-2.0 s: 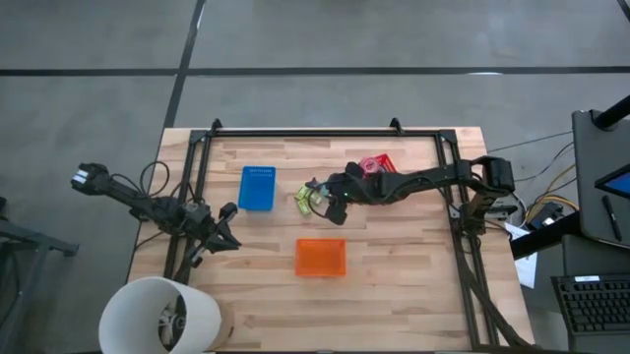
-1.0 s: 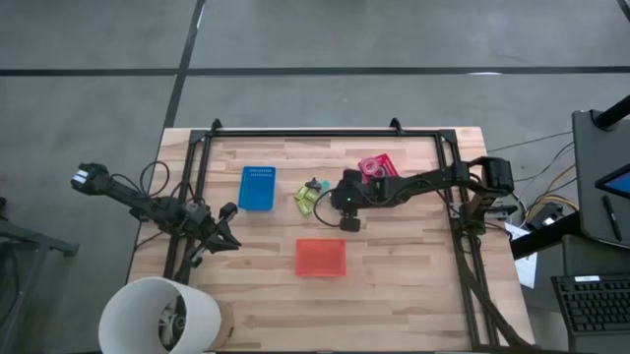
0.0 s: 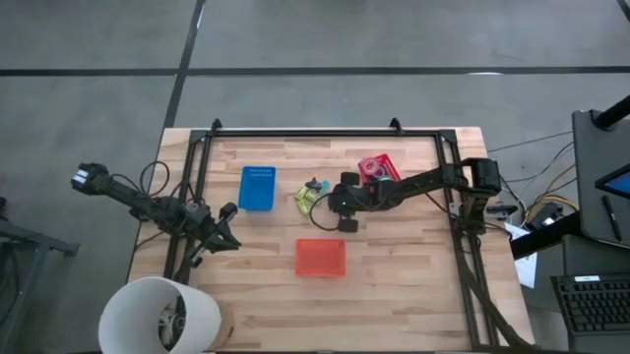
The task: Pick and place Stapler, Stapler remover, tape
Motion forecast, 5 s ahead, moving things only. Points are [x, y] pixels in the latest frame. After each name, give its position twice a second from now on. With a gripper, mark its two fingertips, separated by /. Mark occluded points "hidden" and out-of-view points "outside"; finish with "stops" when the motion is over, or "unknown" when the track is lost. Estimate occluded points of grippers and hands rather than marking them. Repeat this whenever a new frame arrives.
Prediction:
teal and silver staple remover: hidden hidden [321, 217] [320, 243] [320, 260] [321, 262] stops
robot's right gripper: [335, 204]/[335, 201] [334, 203]/[334, 203] [319, 222]/[319, 221] [320, 258]/[320, 258] [322, 262]/[322, 262] [323, 263]/[323, 263] [323, 263]/[323, 262] [321, 264]/[321, 260] [312, 254]/[312, 251] [310, 206]/[311, 204] [322, 191]/[326, 185]

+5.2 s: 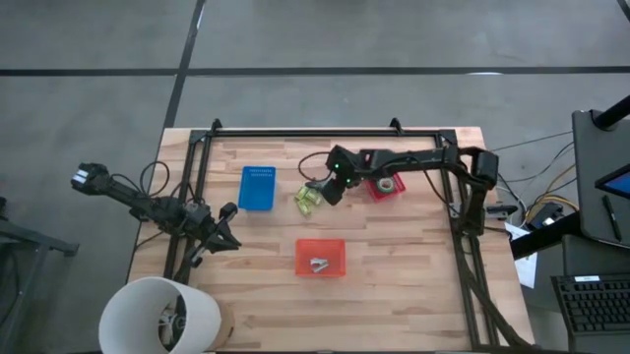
teal and silver staple remover: hidden hidden hidden hidden hidden hidden hidden [321, 229] [322, 252] [325, 255] [327, 255]
robot's right gripper: [329, 188]/[334, 183] [329, 185]/[334, 180] [328, 185]/[333, 180] [326, 190]/[330, 186] [326, 184]/[329, 182] [327, 182]/[327, 182] [322, 195]/[322, 195] [321, 241]/[321, 241] [323, 252]/[323, 252] stops

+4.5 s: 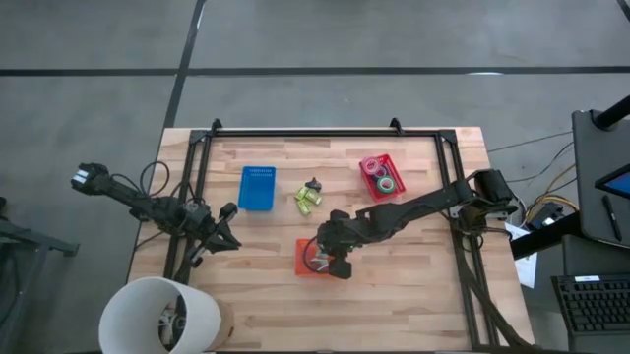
robot's right gripper: [323, 252]/[323, 252] [324, 252]/[324, 252] [320, 248]/[321, 242] [313, 203]/[314, 196] [311, 195]/[310, 189] [312, 191]/[310, 185] [313, 184]/[312, 180] [314, 183]/[314, 180] [317, 176]/[317, 176] [311, 184]/[311, 184] [308, 234]/[308, 234]

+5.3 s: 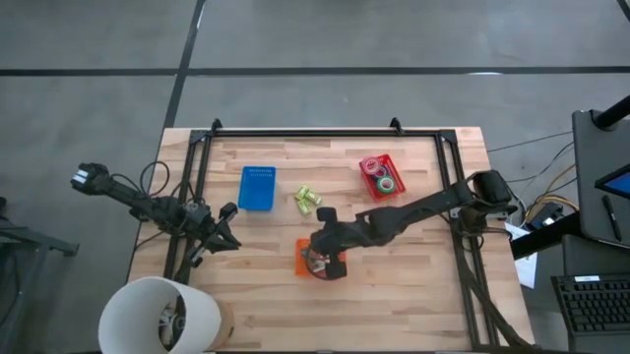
robot's left gripper: [238, 245]/[237, 247] [238, 245]/[237, 247] [238, 245]/[237, 247] [238, 245]/[237, 247] [238, 245]/[237, 247] [238, 245]/[237, 247] [238, 245]/[237, 247] [238, 245]/[237, 247] [238, 245]/[237, 247] [238, 245]/[237, 247] [238, 228]/[237, 230]
robot's right gripper: [310, 247]/[310, 247] [312, 248]/[312, 248] [315, 247]/[315, 247] [313, 246]/[313, 246] [311, 242]/[311, 236] [320, 234]/[320, 234] [357, 214]/[357, 214] [383, 210]/[383, 210] [393, 210]/[393, 210] [392, 215]/[392, 215] [391, 217]/[391, 217]

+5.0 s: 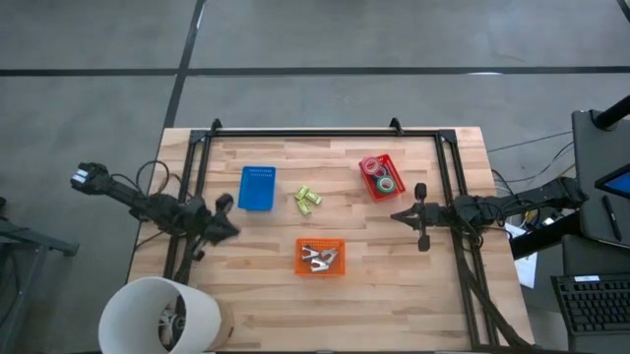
robot's left gripper: [238, 228]/[237, 230] [242, 189]/[241, 191] [280, 182]/[280, 183] [293, 174]/[303, 182] [300, 184]/[310, 194] [298, 188]/[307, 198] [295, 188]/[305, 197] [296, 187]/[304, 196] [299, 188]/[303, 193] [298, 186]/[303, 191] [280, 176]/[285, 181]

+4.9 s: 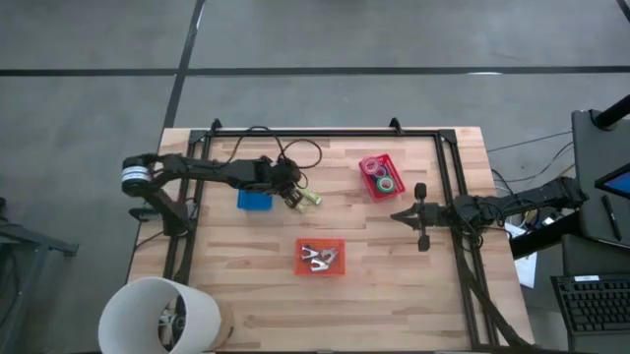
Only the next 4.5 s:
robot's left gripper: [288, 178]/[292, 183] [256, 178]/[262, 182] [258, 189]/[264, 191] [259, 190]/[265, 192] [261, 182]/[271, 187] [294, 185]/[296, 197] [302, 195]/[302, 207] [300, 199]/[298, 210] [304, 198]/[303, 210] [305, 204]/[305, 207]

